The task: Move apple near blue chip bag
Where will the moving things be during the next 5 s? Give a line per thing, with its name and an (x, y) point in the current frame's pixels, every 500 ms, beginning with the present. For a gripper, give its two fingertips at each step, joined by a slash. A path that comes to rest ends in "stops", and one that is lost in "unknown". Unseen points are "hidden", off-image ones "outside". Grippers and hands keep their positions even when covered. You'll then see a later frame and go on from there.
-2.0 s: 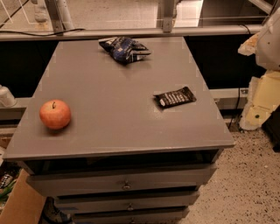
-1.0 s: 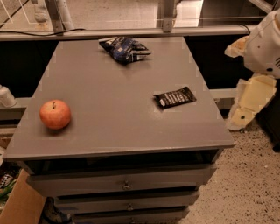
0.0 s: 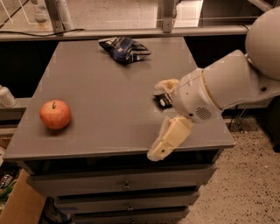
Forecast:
red apple: (55, 115) (55, 115) (55, 115) (55, 115) (55, 115) (55, 115) (55, 115) (55, 115) (52, 115) (60, 108) (76, 92)
robot gripper: (150, 156)/(156, 87) (147, 157)/(153, 87) (130, 157)/(140, 90) (106, 156)/(122, 93) (82, 153)/(105, 93) (60, 148)/(88, 93) (42, 145)/(75, 93) (35, 141)/(65, 96) (36, 129)/(53, 103) (45, 121)/(62, 96) (62, 106)/(78, 81)

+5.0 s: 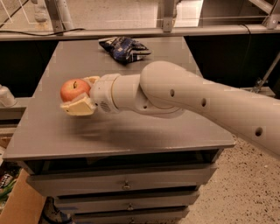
red apple: (76, 92) (81, 90) (97, 81) (127, 68) (152, 59) (152, 59) (158, 57) (163, 54) stops
robot gripper: (62, 106)/(78, 81) (67, 103)/(84, 78) (84, 94)/(100, 70) (115, 80)/(130, 57) (138, 68)/(154, 49) (139, 67)/(155, 49) (144, 64)/(161, 48) (150, 60)/(167, 47) stops

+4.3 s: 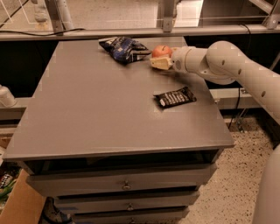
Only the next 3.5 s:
robot gripper: (150, 60)/(166, 49) (150, 60)/(166, 48) (150, 59)/(166, 48) (150, 60)/(167, 48) (147, 63)/(169, 48) (144, 67)/(173, 48) (142, 69)/(175, 48) (155, 64)/(190, 42)

